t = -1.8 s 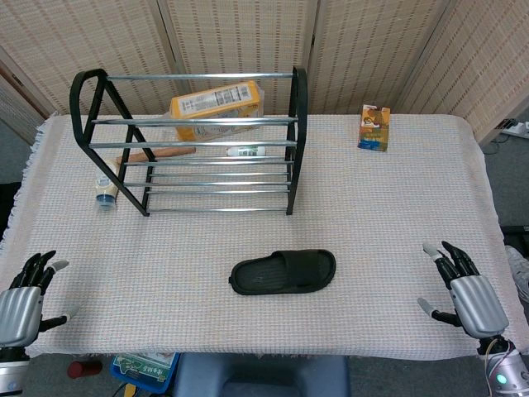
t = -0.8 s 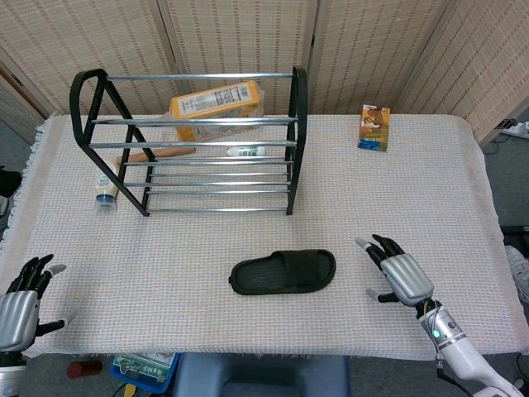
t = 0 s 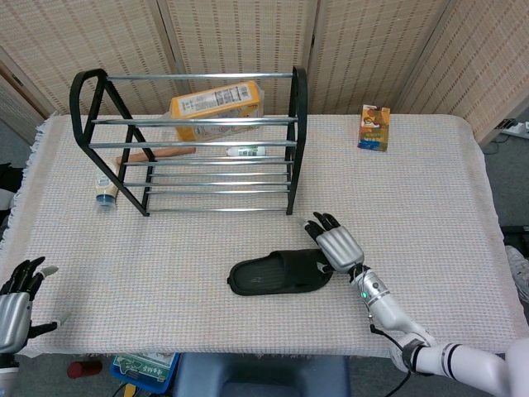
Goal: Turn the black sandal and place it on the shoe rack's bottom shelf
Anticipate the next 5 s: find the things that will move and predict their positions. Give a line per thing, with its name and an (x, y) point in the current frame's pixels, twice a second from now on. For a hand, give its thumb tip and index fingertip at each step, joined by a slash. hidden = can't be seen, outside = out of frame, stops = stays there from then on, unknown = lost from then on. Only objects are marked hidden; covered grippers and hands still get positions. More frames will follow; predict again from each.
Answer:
black sandal: (281, 272) (256, 276) (246, 277) (244, 278) (233, 281) (227, 285) (227, 285) (227, 285) (227, 285) (231, 283) (238, 274)
left robot hand: (69, 315)/(57, 269) (65, 314)/(53, 268) (67, 313)/(57, 267) (67, 314)/(56, 269) (61, 315)/(50, 270) (57, 315)/(45, 270) (61, 314)/(50, 270) (58, 316)/(45, 271) stops
right robot hand: (317, 264)/(298, 219) (287, 256)/(267, 213) (287, 264)/(267, 220) (285, 270)/(264, 229) (264, 262)/(241, 225) (246, 259)/(220, 221) (246, 297)/(217, 275) (245, 297)/(220, 280) (242, 299)/(220, 288) (240, 300)/(218, 286) (245, 290)/(222, 272)

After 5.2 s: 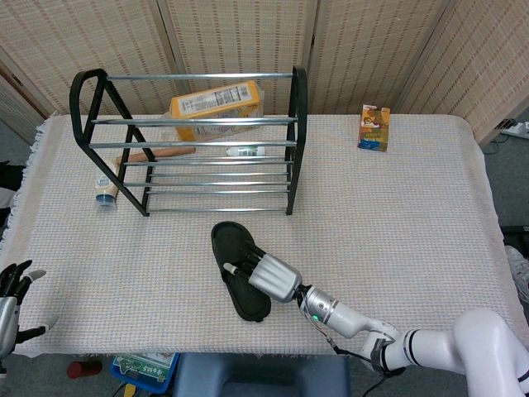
black sandal: (241, 270) (241, 270) (241, 270) (241, 270) (241, 270) (241, 270) (241, 269) (240, 267) (238, 258) (233, 240) (229, 216)
left robot hand: (58, 316)/(45, 272) (89, 303)/(89, 258) (153, 301)/(171, 268) (220, 308)/(242, 293) (249, 309)/(272, 297) (254, 308)/(276, 296) (256, 309)/(276, 296) (256, 308)/(272, 296) (251, 302)/(269, 291) (246, 285)/(263, 275) (244, 258)/(261, 248)
right robot hand: (247, 285)/(224, 265) (301, 278)/(278, 242) (395, 265)/(389, 214) (424, 272)/(428, 218) (429, 272)/(436, 218) (433, 272)/(441, 217) (437, 272)/(446, 218) (438, 271)/(449, 218) stops

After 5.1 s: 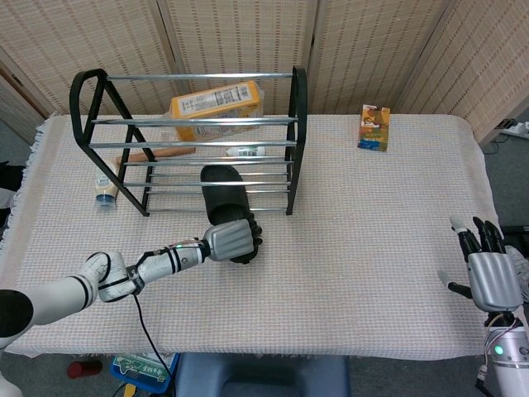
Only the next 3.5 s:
black sandal: (228, 212) (217, 196) (211, 192) (211, 192) (208, 190) (203, 186) stops
left robot hand: (244, 253)/(260, 242) (236, 237)/(251, 225) (230, 229)/(243, 219) (228, 235)/(243, 226) (225, 236)/(240, 228) (216, 232)/(231, 223) (200, 241)/(217, 226) (169, 264)/(193, 234)
right robot hand: (438, 270)/(451, 217) (437, 270)/(450, 217) (437, 271)/(450, 217) (439, 273)/(452, 219) (441, 274)/(454, 220) (442, 274)/(455, 219) (443, 276)/(458, 221) (447, 280)/(461, 225)

